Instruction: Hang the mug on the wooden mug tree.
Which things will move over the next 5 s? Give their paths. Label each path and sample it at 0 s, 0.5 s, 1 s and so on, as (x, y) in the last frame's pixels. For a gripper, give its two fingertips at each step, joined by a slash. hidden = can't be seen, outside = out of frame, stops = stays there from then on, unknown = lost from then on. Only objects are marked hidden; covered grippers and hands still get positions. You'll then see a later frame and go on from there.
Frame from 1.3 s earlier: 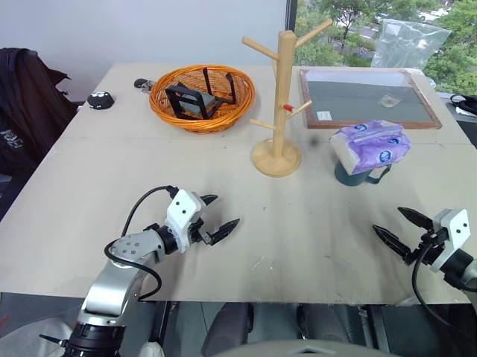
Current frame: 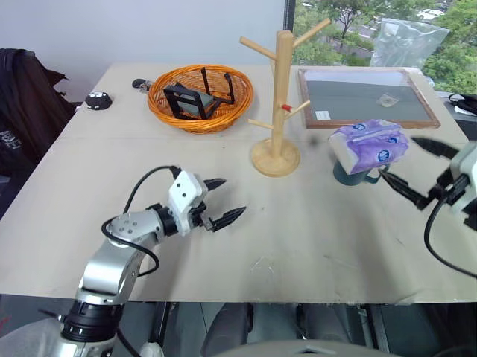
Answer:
purple tissue pack: (370, 146) (371, 144) (377, 135) (406, 142) (429, 187) (448, 222) stops
teal mug with yellow interior: (361, 160) (361, 160) (361, 160) (361, 160) (361, 160) (361, 160) (361, 160) (361, 159) (356, 134) (314, 128) (278, 125)
left gripper: (226, 180)/(246, 208) (255, 161)/(271, 198) (266, 149)/(283, 188) (284, 146)/(300, 185) (297, 151)/(310, 189) (306, 153)/(318, 189) (299, 146)/(317, 180) (304, 155)/(323, 190) (275, 154)/(301, 182) (238, 161)/(265, 187) (219, 165)/(246, 191)
right gripper: (411, 138)/(379, 170) (368, 135)/(343, 162) (364, 137)/(347, 151) (387, 138)/(370, 146) (403, 155)/(375, 163) (411, 171)/(376, 180) (392, 171)/(367, 176) (379, 167)/(371, 174) (378, 128)/(373, 135) (337, 112)/(335, 121) (300, 109)/(298, 117)

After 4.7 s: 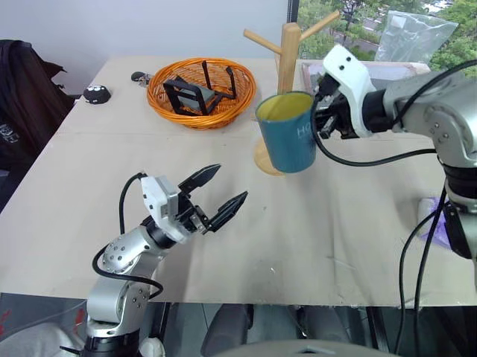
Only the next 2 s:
teal mug with yellow interior: (288, 132) (271, 120) (271, 126) (271, 131) (271, 135)
left gripper: (221, 165)/(247, 192) (218, 164)/(245, 190) (219, 168)/(246, 193) (220, 172)/(246, 196) (224, 187)/(247, 209)
right gripper: (310, 113)/(309, 121) (293, 107)/(291, 115) (317, 112)/(307, 124) (341, 116)/(323, 134) (364, 144)/(340, 163)

